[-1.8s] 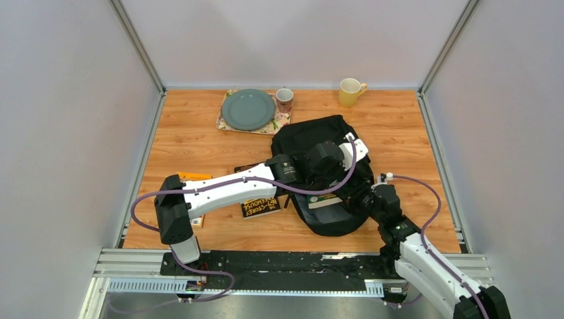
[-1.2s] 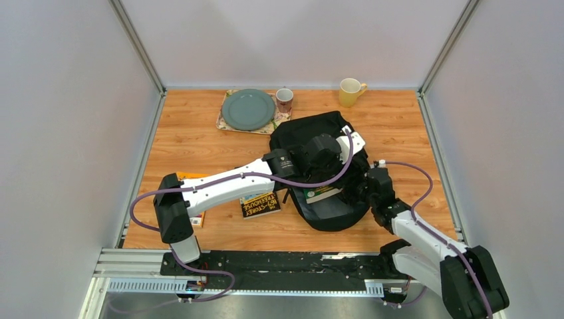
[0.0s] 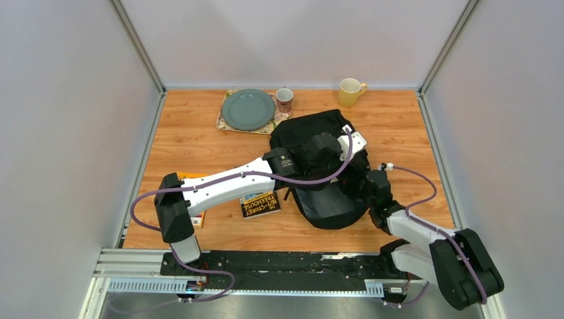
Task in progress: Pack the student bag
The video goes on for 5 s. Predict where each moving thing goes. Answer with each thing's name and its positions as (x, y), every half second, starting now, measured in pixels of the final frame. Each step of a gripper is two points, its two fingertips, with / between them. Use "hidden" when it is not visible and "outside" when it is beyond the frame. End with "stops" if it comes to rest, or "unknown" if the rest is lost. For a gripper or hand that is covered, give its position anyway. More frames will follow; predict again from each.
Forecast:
brown wallet: hidden hidden hidden hidden hidden (251, 185) hidden (251, 185) (251, 185) hidden (246, 174)
robot's left gripper: (340, 168)/(340, 168) (339, 167)/(339, 167) (336, 167)/(336, 167) (337, 169)/(337, 169) (336, 170)/(336, 170) (331, 169)/(332, 170) (299, 163)/(315, 177) (260, 172)/(277, 177) (267, 180)/(284, 183) (238, 186)/(258, 188) (236, 182)/(254, 182)
robot's right gripper: (333, 169)/(333, 173) (329, 172)/(333, 178) (335, 177)/(343, 188) (334, 180)/(338, 186) (338, 164)/(341, 168) (346, 173)/(354, 181) (376, 182)/(384, 191) (344, 183)/(355, 191) (339, 185)/(349, 193) (323, 191)/(334, 198) (293, 196)/(307, 200)

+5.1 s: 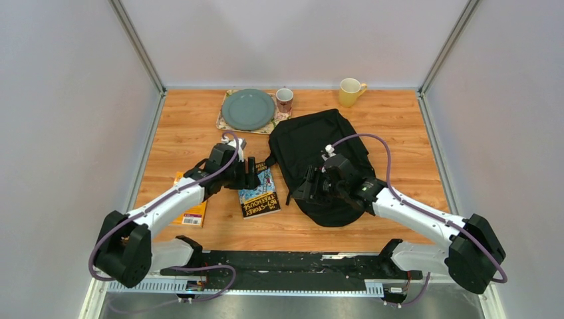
black and blue Treehouse book: (257, 189) (257, 189) (257, 189) (258, 189) (258, 189) (257, 188) (259, 183) (270, 175) (281, 171) (286, 172) (286, 177)
brown wallet: (246, 174) (249, 174) (241, 164) (229, 161) stops
robot's left gripper: (243, 182)/(260, 182) (247, 183)/(263, 183) (235, 170)/(253, 169) (235, 190)/(252, 189) (242, 199)/(256, 198) (247, 193)/(248, 193) (248, 195)/(248, 195) (257, 180)/(257, 180) (268, 180)/(268, 180) (268, 177)/(273, 181) (271, 174)/(276, 177)
robot's right gripper: (293, 195)/(306, 199) (291, 194)/(304, 198) (283, 196)/(297, 199) (270, 188)/(284, 190) (268, 196)/(278, 197) (267, 199)/(276, 199) (268, 199)/(281, 199) (283, 189)/(296, 190) (284, 185)/(292, 186) (290, 185)/(292, 185) (290, 188)/(291, 187)

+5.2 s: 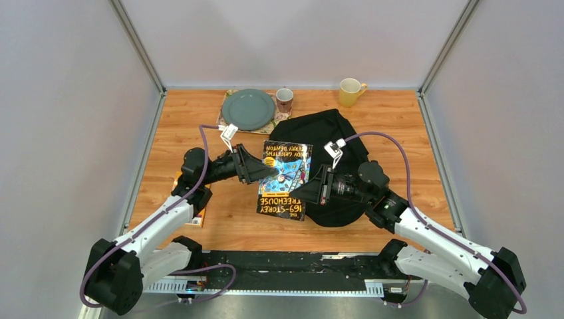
black and blue Treehouse book: (285, 180) (279, 186) (278, 183) (274, 172) (272, 167) (273, 166) (292, 167) (358, 160) (396, 158) (404, 161) (406, 168)
robot's left gripper: (275, 168)/(278, 171) (278, 171)/(276, 174) (274, 171)/(274, 172) (264, 164)/(265, 164) (262, 157)/(261, 157) (265, 158)/(264, 158) (275, 165)/(276, 162) (265, 182)/(280, 184) (317, 187)/(329, 204) (337, 199)/(344, 216) (340, 202)/(340, 202)
robot's right gripper: (289, 193)/(290, 193) (287, 198)/(288, 197) (293, 187)/(299, 185) (307, 193)/(314, 193) (299, 186)/(304, 189) (290, 183)/(292, 185) (300, 184)/(301, 185) (354, 182)/(356, 183) (399, 179)/(403, 181) (400, 185)/(404, 187) (401, 188)/(404, 189)

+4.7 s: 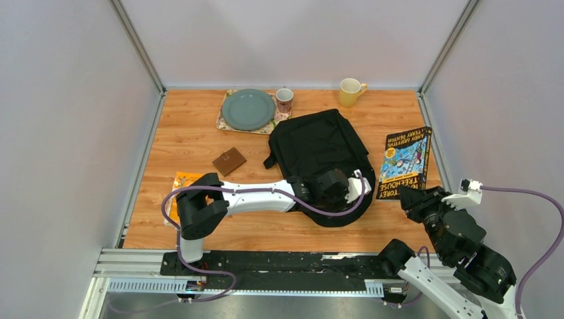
black and blue Treehouse book: (405, 163) (407, 173) (409, 182) (373, 203) (347, 201) (328, 191) (319, 188) (322, 177) (321, 169) stops
robot's left gripper: (338, 202)/(342, 210) (342, 195)/(342, 195) (338, 151)/(338, 151) (340, 143)/(340, 143) (337, 145)/(337, 145) (332, 149)/(332, 149) (329, 154)/(329, 154) (328, 155)/(328, 155) (326, 157)/(326, 157) (322, 165)/(322, 165) (322, 164)/(322, 164)
robot's right gripper: (401, 186)/(404, 188) (399, 189)/(402, 191) (413, 203)/(416, 205) (379, 222)/(381, 223) (342, 214)/(344, 217) (334, 201)/(336, 203) (326, 198)/(328, 200) (327, 187)/(328, 190) (326, 181)/(327, 184) (320, 179)/(326, 187) (329, 190)/(332, 193)

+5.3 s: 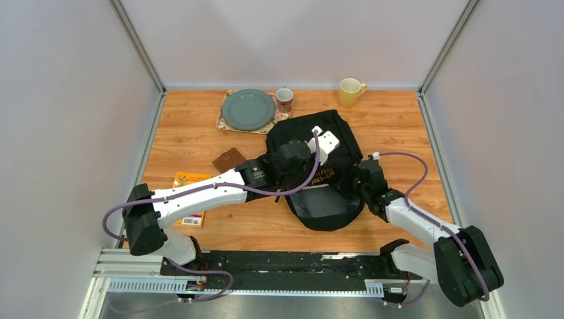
orange book: (189, 199) (189, 199) (189, 199) (189, 199) (189, 199) (189, 199) (200, 197) (213, 194) (215, 193) stops
robot's left gripper: (323, 164)/(323, 164) (322, 165)/(322, 165) (311, 164)/(325, 178) (239, 148)/(258, 155) (163, 180)/(182, 170) (165, 203)/(181, 191) (180, 205)/(194, 194) (199, 208)/(208, 199) (203, 207)/(210, 199) (204, 204)/(209, 198) (205, 204)/(206, 202)
robot's right gripper: (328, 181)/(330, 183) (329, 174)/(335, 182) (344, 190)/(351, 196) (343, 177)/(354, 184) (296, 194)/(311, 195) (282, 200)/(298, 201) (267, 198)/(283, 200) (238, 193)/(254, 195) (230, 198)/(246, 197) stops

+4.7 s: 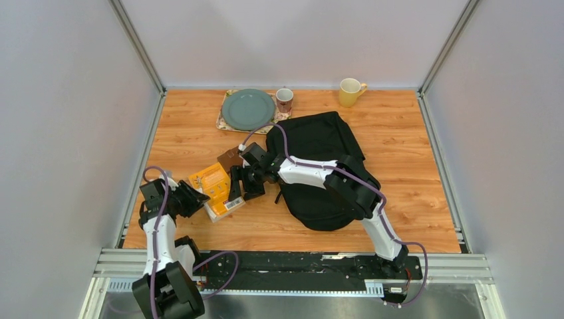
orange book: (217, 191) (218, 190) (217, 191) (219, 186) (229, 173) (237, 171) (237, 169) (241, 167) (245, 168) (248, 177) (251, 178)
robot's left gripper: (204, 203)/(209, 197) (205, 203)/(205, 203) (204, 195)/(204, 195) (212, 190)/(212, 190) (223, 175)/(223, 175) (227, 175)/(227, 175) (226, 174)/(226, 174) (225, 175)/(228, 175) (237, 174)/(240, 174) (241, 171)/(241, 171) (243, 173)/(243, 173)
robot's right gripper: (230, 200)/(245, 199) (231, 200)/(245, 199) (233, 206)/(249, 204) (241, 186)/(256, 186) (243, 187)/(256, 189) (241, 179)/(249, 183) (245, 177)/(246, 178) (254, 174)/(254, 174) (260, 175)/(260, 175) (265, 186)/(266, 185) (268, 185)/(269, 185)

